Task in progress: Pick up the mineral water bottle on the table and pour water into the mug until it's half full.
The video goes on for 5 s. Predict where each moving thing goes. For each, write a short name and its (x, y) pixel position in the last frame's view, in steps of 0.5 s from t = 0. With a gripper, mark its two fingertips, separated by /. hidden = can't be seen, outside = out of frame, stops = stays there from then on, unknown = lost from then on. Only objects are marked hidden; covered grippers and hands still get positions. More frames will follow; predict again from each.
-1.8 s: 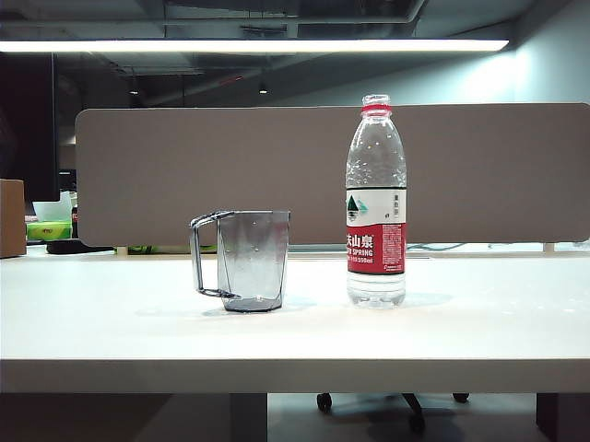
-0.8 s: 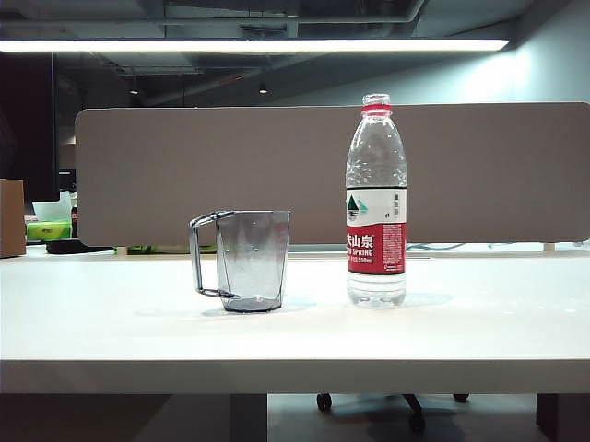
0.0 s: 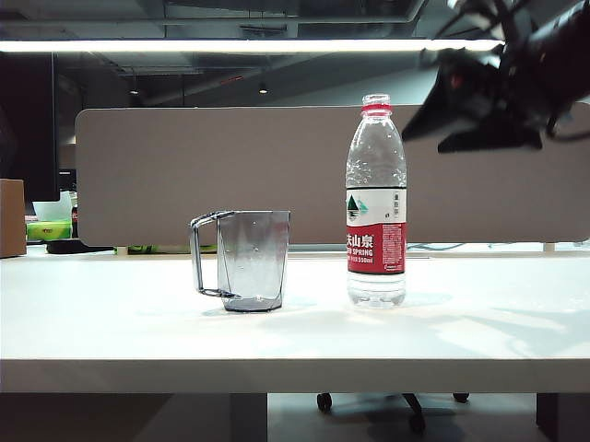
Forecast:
clear water bottle with red and white label: (376, 204) (376, 204) (376, 204) (375, 204) (373, 204) (372, 204) (374, 202) (374, 176) (368, 154) (372, 159) (381, 183)
robot's right gripper: (407, 133)/(443, 145) (411, 220)/(473, 228) (383, 217)/(439, 224) (357, 220)/(408, 227) (332, 217)/(382, 224) (343, 227)/(378, 232) (347, 228)/(377, 230) (376, 201)/(401, 184) (374, 182)/(389, 154) (389, 194)/(394, 162) (400, 211)/(398, 178)

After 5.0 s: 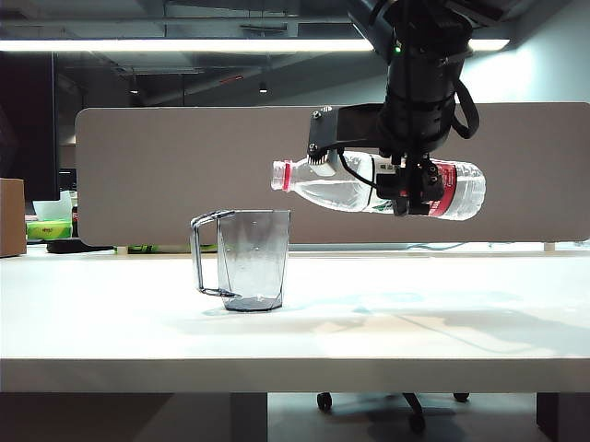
clear water bottle with red and white label: (381, 185) (384, 159) (384, 156) (384, 155) (386, 155) (371, 165) (361, 178) (368, 170) (365, 184) (361, 198) (360, 204)
robot's right gripper: (400, 211)/(399, 178) (404, 183)/(402, 150) (406, 179)/(401, 146) (408, 179)/(402, 146) (410, 177)/(402, 144) (394, 185)/(394, 151) (356, 227)/(381, 206) (349, 192)/(383, 195) (332, 226)/(376, 231) (330, 213)/(385, 220) (425, 171)/(425, 171)

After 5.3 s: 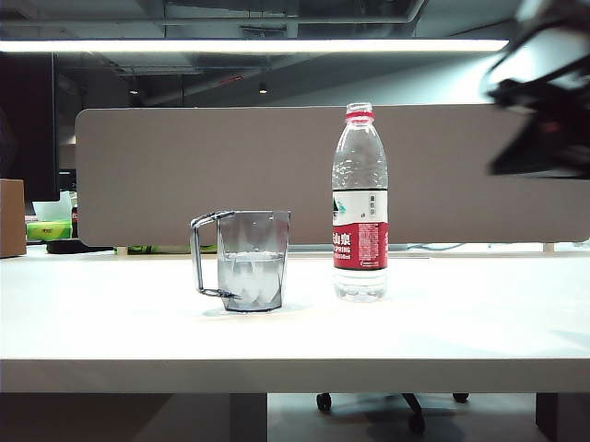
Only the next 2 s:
robot's right gripper: (496, 166)/(498, 167) outside outside outside outside

